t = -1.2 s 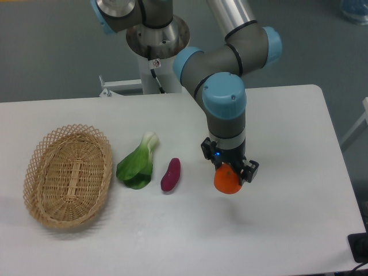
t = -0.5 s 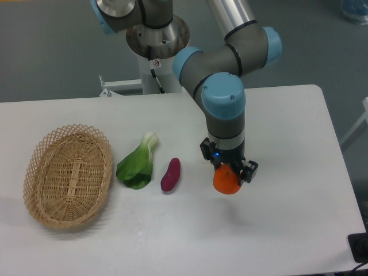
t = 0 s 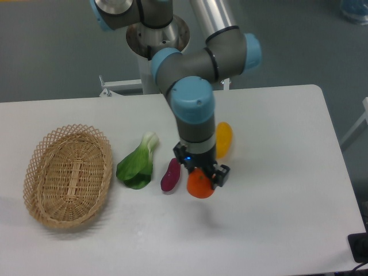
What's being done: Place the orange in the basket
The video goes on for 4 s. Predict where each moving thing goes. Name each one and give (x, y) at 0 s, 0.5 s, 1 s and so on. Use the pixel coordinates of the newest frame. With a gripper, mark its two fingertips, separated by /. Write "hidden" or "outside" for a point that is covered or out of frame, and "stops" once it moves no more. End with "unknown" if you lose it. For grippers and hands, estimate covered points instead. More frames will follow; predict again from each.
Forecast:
orange: (201, 184) (172, 187) (129, 189) (96, 187) (80, 183) stops
gripper: (216, 185)/(196, 174) (189, 188)/(170, 177) (146, 193)/(128, 182) (101, 188)/(84, 176) (90, 186)/(74, 172) (88, 182)/(67, 164) (145, 185)/(118, 171) (215, 180)/(186, 167) (245, 173)/(215, 159)

